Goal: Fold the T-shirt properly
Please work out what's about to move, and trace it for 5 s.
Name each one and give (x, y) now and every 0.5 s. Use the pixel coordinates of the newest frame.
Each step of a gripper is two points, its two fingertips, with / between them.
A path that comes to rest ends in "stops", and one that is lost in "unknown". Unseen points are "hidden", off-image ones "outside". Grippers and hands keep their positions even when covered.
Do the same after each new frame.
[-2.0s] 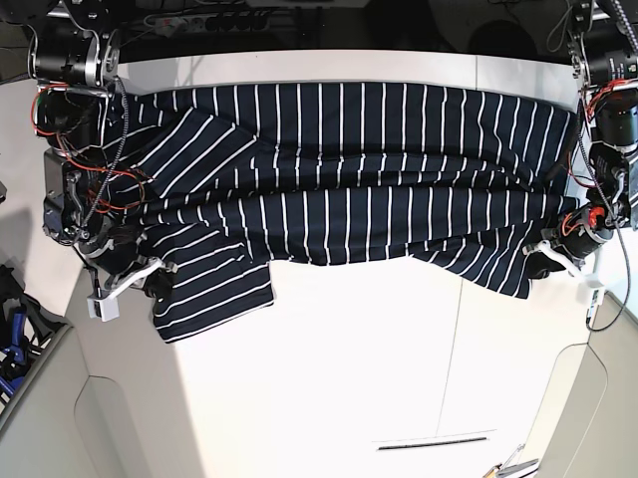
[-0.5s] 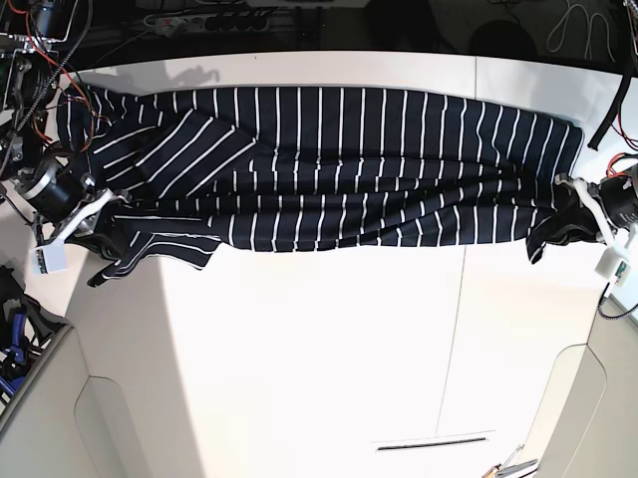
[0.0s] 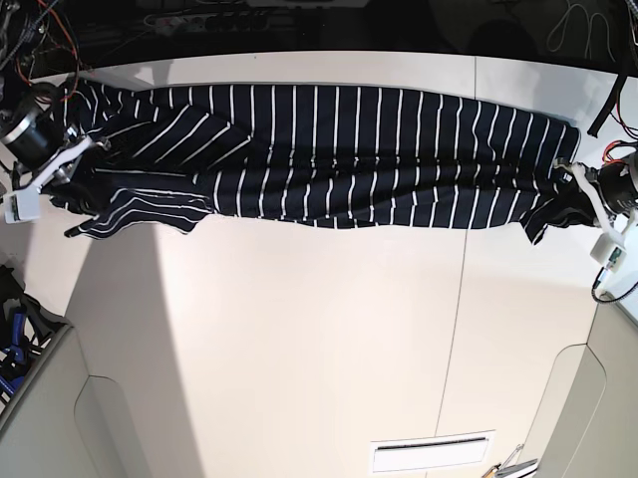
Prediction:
navy T-shirt with white stripes: (312, 159) (306, 150) (305, 149) (305, 149) (305, 149) (305, 149) (305, 149) (304, 149) (303, 149) (306, 155) (321, 167)
robot's left gripper: (547, 219)/(545, 218) (544, 197)/(542, 196) (537, 183)/(535, 182) (560, 190)/(539, 179) (598, 208)/(577, 203) (584, 194)/(556, 189) (578, 179)/(550, 176) (566, 175)/(538, 172) (545, 173)/(519, 168) (538, 184)/(535, 183) (553, 218)/(550, 217)
robot's right gripper: (106, 213)/(104, 213) (108, 179)/(106, 180) (133, 146)/(118, 145) (98, 165)/(83, 163) (63, 183)/(51, 180) (69, 191)/(69, 191) (79, 168)/(79, 168) (81, 171)/(81, 170) (82, 173)/(82, 172) (82, 177)/(82, 177) (91, 181)/(78, 176)

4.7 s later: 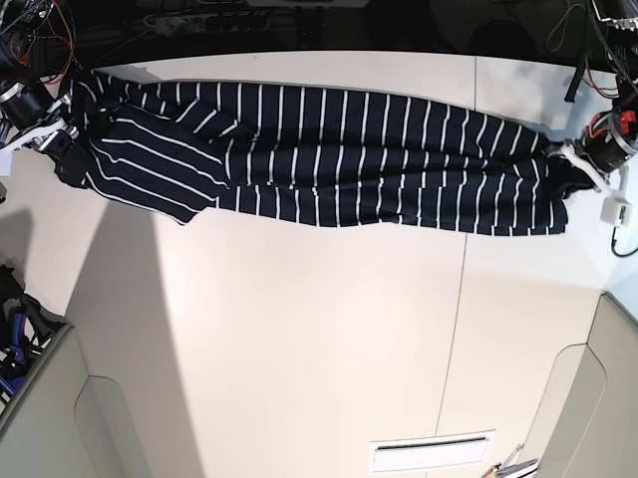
navy T-shirt with white stripes: (308, 158) (329, 172) (340, 181) (309, 172) (295, 168) (294, 167) (294, 167) (294, 167) (294, 167) (294, 167) (262, 169)
robot's left gripper: (548, 199)/(545, 199) (571, 238)/(568, 237) (580, 263)/(577, 262) (473, 228)/(470, 224) (377, 208)/(374, 204) (344, 196)/(324, 175) (338, 200)/(315, 175) (337, 199)/(313, 168) (346, 205)/(321, 176) (346, 205)/(321, 176) (353, 210)/(327, 181)
robot's right gripper: (82, 178)/(82, 178) (91, 183)/(78, 178) (87, 194)/(74, 190) (89, 193)/(69, 187) (107, 166)/(86, 159) (119, 155)/(99, 147) (145, 148)/(124, 140) (128, 143)/(107, 133) (149, 147)/(129, 137) (171, 151)/(150, 142) (158, 151)/(157, 151)

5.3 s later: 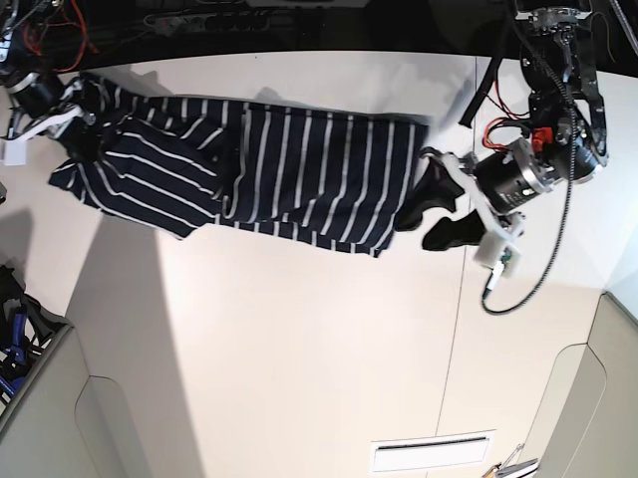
navy T-shirt with white stripes: (242, 170) (186, 181) (217, 185) (258, 188) (271, 190) (268, 190) (268, 190) (268, 190) (268, 189) (269, 184) (269, 182)
robot's left gripper: (420, 242)/(391, 220) (431, 203)/(405, 189) (367, 166)/(344, 148) (349, 158)/(326, 139) (353, 159)/(329, 140) (422, 185)/(397, 171) (408, 159)/(402, 155) (340, 156)/(337, 151) (302, 140)/(298, 136) (309, 128)/(305, 124) (315, 130)/(314, 129)
robot's right gripper: (96, 163)/(94, 162) (42, 210)/(40, 210) (112, 246)/(110, 246) (268, 228)/(266, 229) (343, 195)/(318, 213) (369, 181)/(345, 200) (253, 295)/(253, 295) (191, 307)/(190, 307) (244, 290)/(244, 290) (265, 270)/(265, 270) (264, 246)/(264, 246)

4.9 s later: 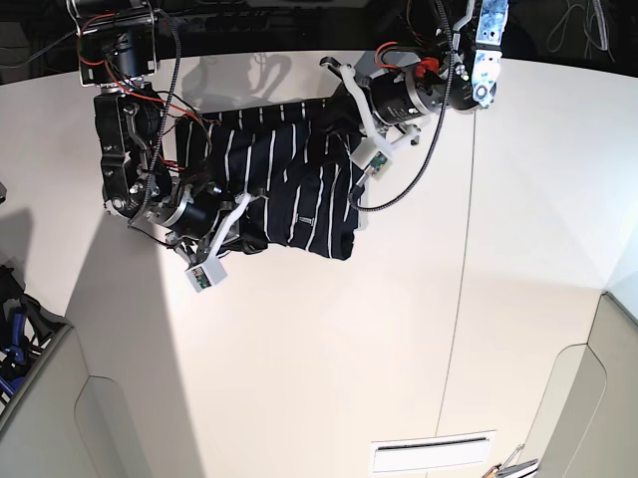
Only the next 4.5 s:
navy T-shirt with white stripes: (269, 179) (269, 191) (274, 200) (281, 209) (284, 211) stops
robot's left gripper: (314, 123)/(311, 121) (323, 159)/(322, 158) (327, 213)/(326, 212) (335, 242)/(334, 241) (336, 247)/(335, 246) (387, 247)/(386, 246) (436, 160)/(434, 159) (442, 6)/(441, 5) outside outside
robot's right gripper: (265, 246)/(264, 246) (261, 248)/(261, 248) (215, 254)/(215, 254) (228, 223)/(228, 223) (238, 216)/(238, 216) (162, 243)/(162, 243) (140, 153)/(140, 153) (146, 55)/(146, 55) outside outside

